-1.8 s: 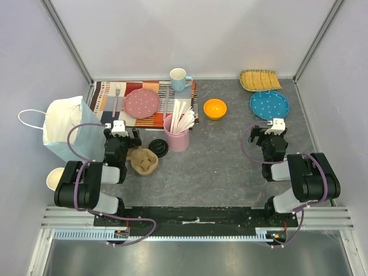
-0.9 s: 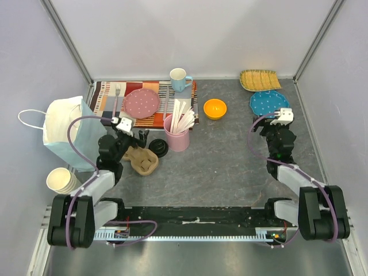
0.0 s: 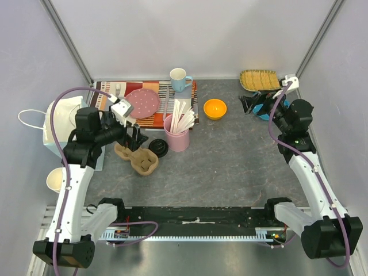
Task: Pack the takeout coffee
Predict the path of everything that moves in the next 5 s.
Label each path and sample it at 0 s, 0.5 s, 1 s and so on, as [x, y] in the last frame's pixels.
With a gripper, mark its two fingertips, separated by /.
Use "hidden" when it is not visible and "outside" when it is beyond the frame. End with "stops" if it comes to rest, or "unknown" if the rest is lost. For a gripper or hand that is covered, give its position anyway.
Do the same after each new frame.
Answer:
robot's left gripper: [132, 124]/[147, 136] [104, 118]/[124, 132] [68, 145]/[93, 151] [63, 164]/[84, 161] [63, 172]/[76, 170] [63, 174]/[74, 173] [66, 174]/[73, 173] [66, 175]/[70, 174] [71, 175]/[71, 175] [66, 173]/[66, 173] [67, 169]/[67, 169]
robot's right gripper: [240, 95]/[257, 91] [227, 95]/[243, 90] [200, 98]/[215, 89] [188, 111]/[202, 98] [191, 116]/[204, 102] [192, 118]/[205, 103] [192, 118]/[206, 103] [193, 119]/[207, 103] [192, 119]/[206, 104] stops

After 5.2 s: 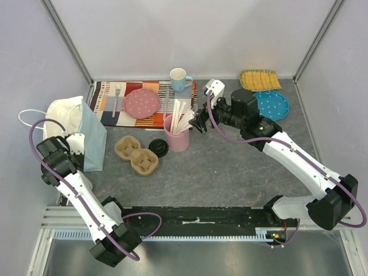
white paper cup: hidden hidden hidden hidden hidden [120, 100] [179, 127] [209, 151] [214, 156] hidden [213, 156]
robot's left gripper: [76, 174]/[76, 174] [79, 173]/[79, 173] [59, 161]/[59, 161] [42, 128]/[42, 128] [87, 107]/[87, 107] [114, 100]/[114, 100] [174, 130]/[174, 130] [206, 156]/[206, 156] [212, 163]/[212, 163] [212, 159]/[210, 167] [218, 144]/[216, 162]
robot's right gripper: [190, 121]/[203, 106] [188, 123]/[201, 107] [185, 123]/[198, 107] [183, 117]/[197, 102] [202, 95]/[221, 89] [208, 92]/[228, 88] [226, 91]/[247, 90] [261, 90]/[283, 94] [264, 94]/[286, 97] [260, 96]/[281, 99] [257, 96]/[278, 98]

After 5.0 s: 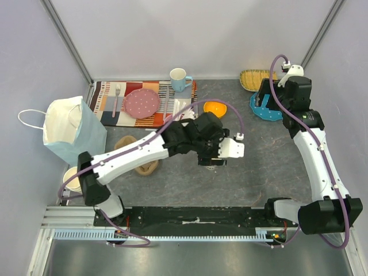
robot's left gripper: [217, 143]/[215, 161] [160, 123]/[167, 133] [142, 129]/[151, 134] [150, 133]/[157, 141] [154, 134]/[160, 143] [155, 137]/[159, 143] [155, 140]/[157, 143] [152, 138]/[154, 140] [153, 137]/[155, 139] [158, 144]/[162, 150] [160, 149]/[164, 155]
robot's right gripper: [257, 96]/[278, 98] [253, 96]/[273, 97] [251, 98]/[271, 100] stops

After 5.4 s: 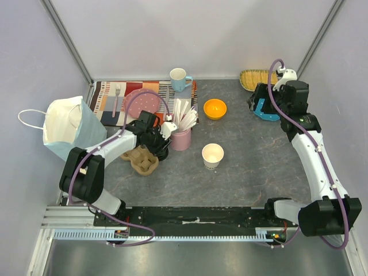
black cup lid: [159, 151] [160, 151] [157, 148] [154, 144] [154, 144] [154, 144] [153, 143] [152, 143] [150, 141] [151, 140] [153, 141]
stack of black lids: [159, 152] [160, 152] [157, 148] [154, 144] [154, 144] [154, 144] [153, 144] [152, 143] [150, 142] [151, 140] [153, 141]
robot's left gripper: [161, 148]/[165, 154] [164, 150]/[166, 154] [160, 146]/[162, 149] [156, 141]/[158, 143] [156, 138]/[160, 140] [154, 138]/[159, 139] [156, 139]/[161, 139] [159, 139]/[159, 139] [156, 137]/[156, 137] [158, 137]/[158, 137] [160, 139]/[160, 139]

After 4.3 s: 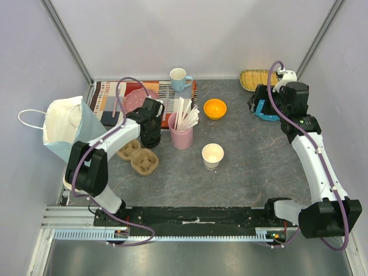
black cup lid: [151, 139] [153, 141] [152, 141] [151, 135] [155, 120] [161, 114] [164, 114] [164, 113] [164, 113] [176, 115] [170, 115]
stack of black lids: [151, 139] [153, 141] [152, 141] [151, 135] [154, 120] [160, 114] [163, 114] [162, 113] stops
robot's left gripper: [157, 135]/[157, 135] [159, 138]/[159, 138] [158, 141]/[158, 141] [157, 133]/[157, 133] [158, 118]/[158, 118] [161, 113]/[161, 113] stops
robot's right gripper: [248, 101]/[268, 102] [248, 101]/[268, 102] [248, 103]/[267, 103] [247, 103]/[266, 103] [211, 107]/[224, 98] [177, 114]/[180, 106] [172, 118]/[173, 113] [171, 117]/[171, 114] [170, 117]/[170, 114] [170, 118]/[170, 117] [169, 118]/[169, 118]

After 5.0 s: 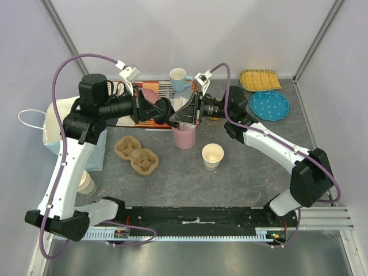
black cup lid: [170, 115] [176, 120] [182, 122] [185, 119] [186, 118] [186, 120] [183, 125] [181, 133] [178, 141] [177, 144] [178, 147]
stack of black lids: [163, 111] [153, 117] [150, 124] [154, 132] [153, 140] [152, 144] [152, 144] [152, 144] [152, 144] [152, 144] hidden
robot's left gripper: [163, 112]/[163, 112] [155, 113]/[155, 113] [155, 124]/[155, 124] [159, 133]/[159, 133] [157, 138]/[160, 139] [154, 130]/[162, 135] [154, 113]/[160, 125] [169, 116]/[170, 140] [174, 125]/[172, 149] [176, 138]/[174, 147] [175, 144]/[173, 148]
robot's right gripper: [170, 118]/[170, 118] [174, 126]/[174, 126] [180, 126]/[180, 126] [184, 124]/[184, 124] [184, 123]/[184, 123] [185, 126]/[185, 126] [187, 128]/[187, 128] [185, 138]/[185, 138] [182, 145]/[182, 145] [180, 149]/[180, 149] [182, 148]/[178, 145]

